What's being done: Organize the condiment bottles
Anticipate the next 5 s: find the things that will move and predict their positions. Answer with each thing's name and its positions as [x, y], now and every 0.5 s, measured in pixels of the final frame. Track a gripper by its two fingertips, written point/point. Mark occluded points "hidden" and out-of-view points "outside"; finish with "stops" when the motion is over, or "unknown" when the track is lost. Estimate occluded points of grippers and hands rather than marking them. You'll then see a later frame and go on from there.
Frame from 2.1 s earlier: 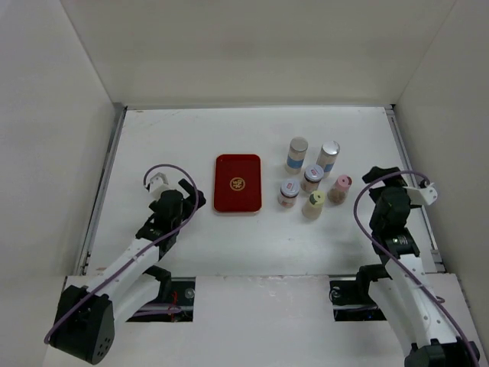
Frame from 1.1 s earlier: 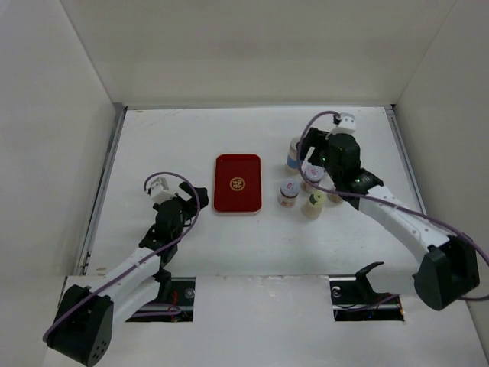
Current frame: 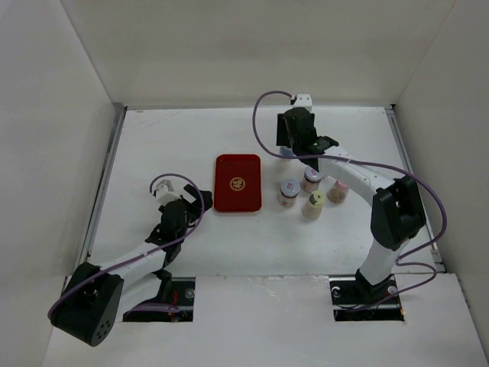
tall blue-label shaker with grey lid: [290, 141] [229, 145] [226, 151] [224, 155] stops
short white-lidded jar: [288, 193] [288, 193] [288, 193] [288, 193] [288, 193] [288, 193] [287, 192] [275, 184] [229, 175] [224, 175] [224, 175]
robot's right gripper: [282, 133]/[300, 133] [224, 137]/[241, 133] [220, 144]/[237, 139] [213, 145]/[234, 139] [278, 129]/[302, 129] [282, 173]/[307, 170] [280, 190]/[300, 186] [265, 175]/[284, 171] [224, 176]/[241, 170] [218, 174]/[235, 168] [220, 169]/[241, 163]

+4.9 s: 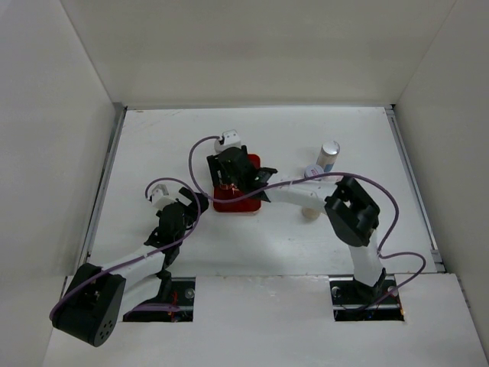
yellow-capped bottle: [313, 205] [313, 205] [313, 205] [309, 198] [260, 166] [250, 159] stops
short white-lidded jar: [312, 178] hidden [312, 178] [312, 178] hidden [312, 178] [312, 178] [312, 178] [308, 177] [303, 176] [272, 173]
robot's right gripper: [215, 172]/[235, 165] [287, 171]/[312, 173] [308, 197]/[332, 200] [309, 190]/[323, 192] [256, 153]/[270, 152] [245, 148]/[258, 146] [244, 148]/[259, 146] [256, 149]/[277, 148] [307, 169]/[332, 174] [306, 171]/[325, 174] [257, 165]/[276, 163]

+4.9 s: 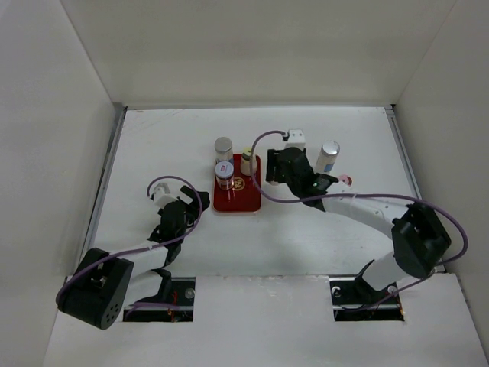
short white-lidded jar: [277, 172] [254, 177] [249, 178] [249, 178] [249, 178] [249, 178] [249, 178] hidden [249, 178] stops
tall blue-label shaker with shiny lid: [327, 158] [327, 158] [327, 158] [327, 158] [327, 158] [318, 155] [235, 160] [223, 191] stops
robot's right gripper: [269, 166]/[288, 165] [243, 175]/[260, 171] [238, 171]/[258, 167] [285, 143]/[310, 145] [317, 149]/[342, 154] [312, 145]/[330, 147] [234, 150]/[253, 144] [216, 184]/[232, 176] [208, 187]/[229, 176] [274, 152]/[300, 150] [337, 172]/[361, 183]

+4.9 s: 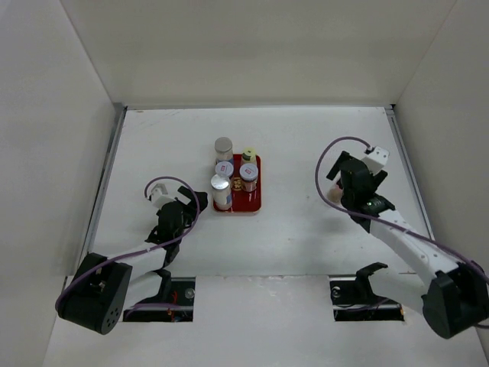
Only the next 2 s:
pink-capped bottle: [339, 189] [316, 189] [280, 191] [249, 194] [250, 196]
robot's right gripper: [339, 166]/[364, 179] [336, 176]/[349, 183] [259, 178]/[274, 177] [239, 189]/[258, 185] [272, 168]/[299, 168]

